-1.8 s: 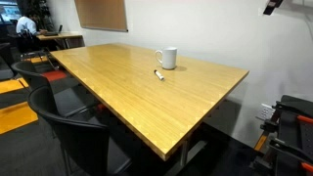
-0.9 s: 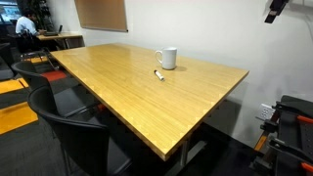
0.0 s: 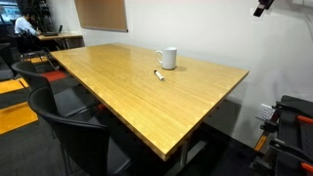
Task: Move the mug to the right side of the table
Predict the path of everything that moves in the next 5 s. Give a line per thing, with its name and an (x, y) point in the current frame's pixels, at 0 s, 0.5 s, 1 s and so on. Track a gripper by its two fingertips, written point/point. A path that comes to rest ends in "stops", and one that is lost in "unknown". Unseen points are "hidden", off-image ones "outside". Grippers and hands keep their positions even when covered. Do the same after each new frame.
gripper: (263, 8)/(256, 15) (251, 9)/(244, 17) (239, 8)/(236, 17) (231, 5)/(233, 16) (219, 9)/(227, 20) (206, 15)/(217, 24) (200, 20)/(213, 27) (199, 22)/(212, 28) (194, 24)/(207, 30) (194, 28)/(207, 32) (192, 28)/(205, 31)

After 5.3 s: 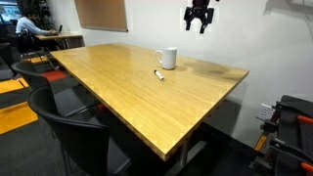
gripper: (188, 31)/(201, 34) (183, 34)/(196, 36) (180, 36)/(193, 38) (176, 40)/(188, 43) (173, 43)/(186, 45) (173, 46)/(185, 48) (173, 49)/(185, 51) (172, 51)/(184, 53) (171, 53)/(183, 54) stops

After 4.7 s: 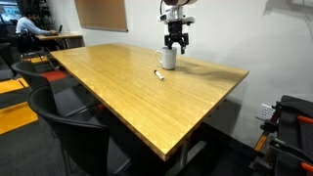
gripper: (171, 54)/(183, 54) (172, 54)/(181, 55) (173, 55)/(180, 56) (173, 56)/(178, 56) stops

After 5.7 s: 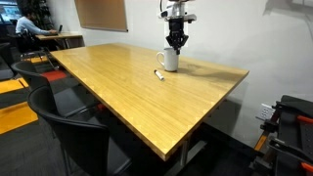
white mug: (169, 60) (170, 60) (171, 61) (173, 61) (175, 62) (178, 64) (181, 65) (183, 65) (186, 66) stops
gripper: (176, 55)/(178, 55) (177, 55)/(179, 55) (178, 56)/(180, 56) (180, 56)/(182, 56) (183, 57)/(185, 57) (187, 58)/(189, 58) (191, 59)/(193, 59) (193, 60)/(195, 60) (191, 58)/(198, 58) (190, 56)/(199, 57) (190, 49)/(200, 50)

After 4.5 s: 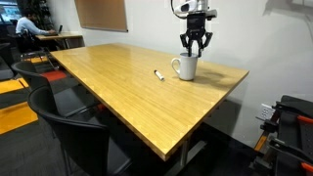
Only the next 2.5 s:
gripper: (190, 57)/(199, 57) (190, 50)/(200, 51) (186, 33)/(202, 36) (186, 23)/(199, 27) (187, 18)/(197, 22) unknown

